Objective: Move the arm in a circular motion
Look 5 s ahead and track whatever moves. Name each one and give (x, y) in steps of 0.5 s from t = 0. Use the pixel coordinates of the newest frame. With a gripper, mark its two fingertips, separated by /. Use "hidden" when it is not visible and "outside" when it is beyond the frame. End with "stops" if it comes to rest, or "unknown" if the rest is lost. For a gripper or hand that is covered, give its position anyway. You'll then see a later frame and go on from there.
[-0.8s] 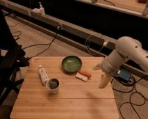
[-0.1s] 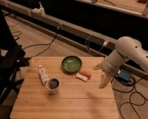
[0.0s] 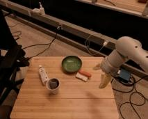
robot's right gripper: (100, 88)/(95, 71) (100, 88)/(95, 71) (99, 87)/(95, 72) (98, 82)/(96, 77) (99, 79)/(98, 79) (93, 72)/(93, 71) (76, 71)/(76, 70) (77, 78)/(76, 77) (102, 76)/(102, 75) (101, 68)/(100, 68) (83, 66)/(83, 66)

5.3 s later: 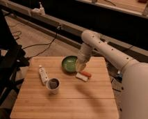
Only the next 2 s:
robot's right gripper: (79, 70)/(78, 70) (90, 79)/(89, 78) (103, 74)/(103, 74) (89, 69)/(89, 68) (78, 74)/(77, 74)

